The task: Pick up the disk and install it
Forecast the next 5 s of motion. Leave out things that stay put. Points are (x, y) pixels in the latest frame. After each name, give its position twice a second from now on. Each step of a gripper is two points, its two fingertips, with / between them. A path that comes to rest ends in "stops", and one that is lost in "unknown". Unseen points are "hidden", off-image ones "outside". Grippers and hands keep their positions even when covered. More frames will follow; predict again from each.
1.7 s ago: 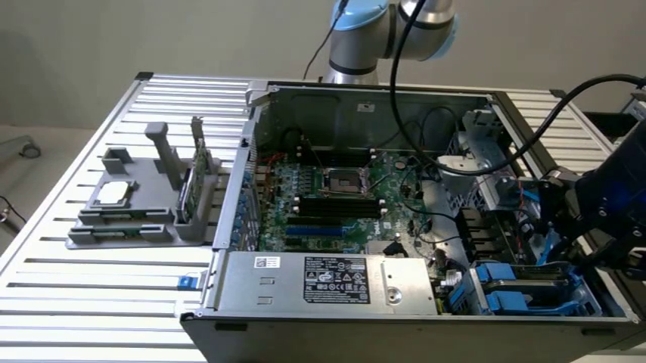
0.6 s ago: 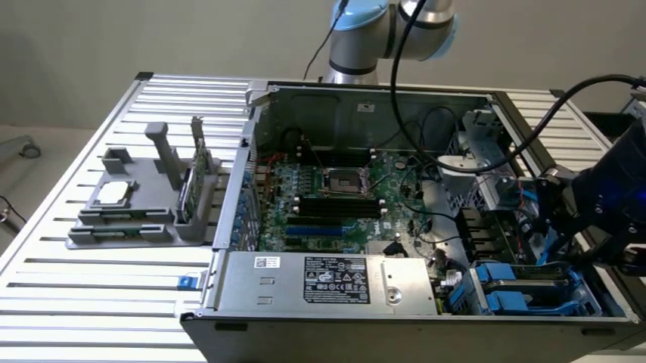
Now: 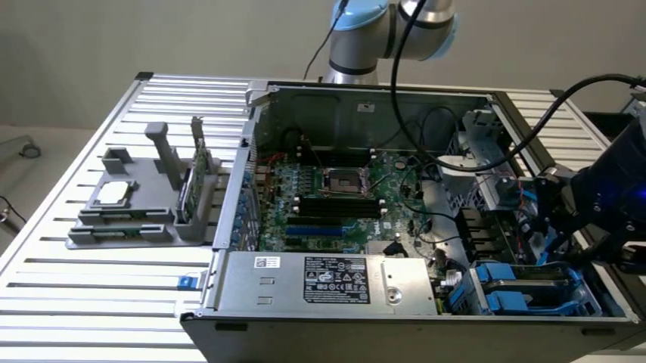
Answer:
gripper: (574, 262)/(553, 248) (575, 261)/(554, 247) (574, 262)/(553, 248) (568, 258)/(557, 251) (564, 256)/(558, 252) (561, 253)/(556, 249) (563, 249)/(557, 244) (562, 245)/(556, 241) (557, 246)/(551, 241) (551, 244)/(545, 240) (552, 243)/(546, 239)

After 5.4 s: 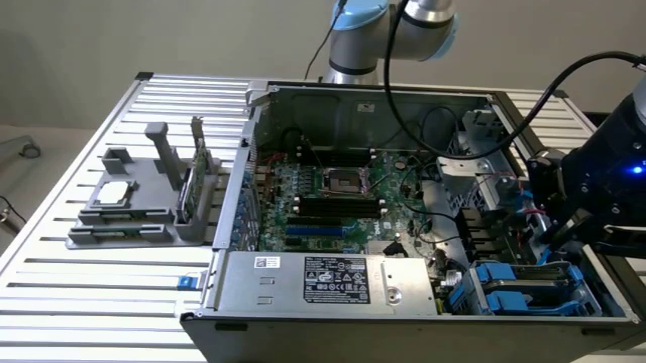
gripper: (553, 243)/(547, 239) (553, 243)/(548, 239) (553, 244)/(547, 239) (552, 244)/(547, 240) (552, 245)/(547, 240) (553, 245)/(548, 241) (551, 251)/(546, 247) (552, 253)/(547, 248) stops

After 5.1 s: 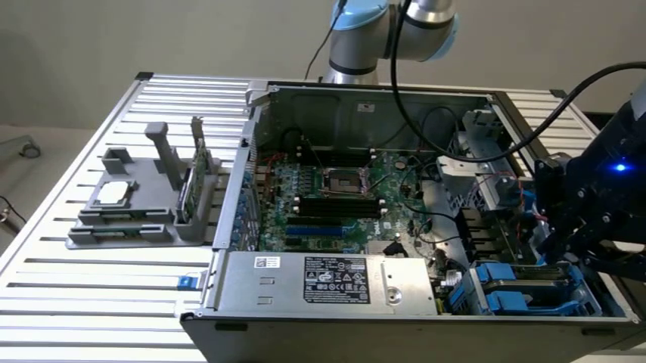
gripper: (551, 257)/(547, 251) (550, 260)/(545, 255) (549, 264)/(544, 259) (549, 266)/(545, 261) (549, 268)/(545, 262) (547, 271)/(544, 265) (543, 272)/(540, 266) (540, 264)/(538, 259) (547, 262)/(544, 256) stops

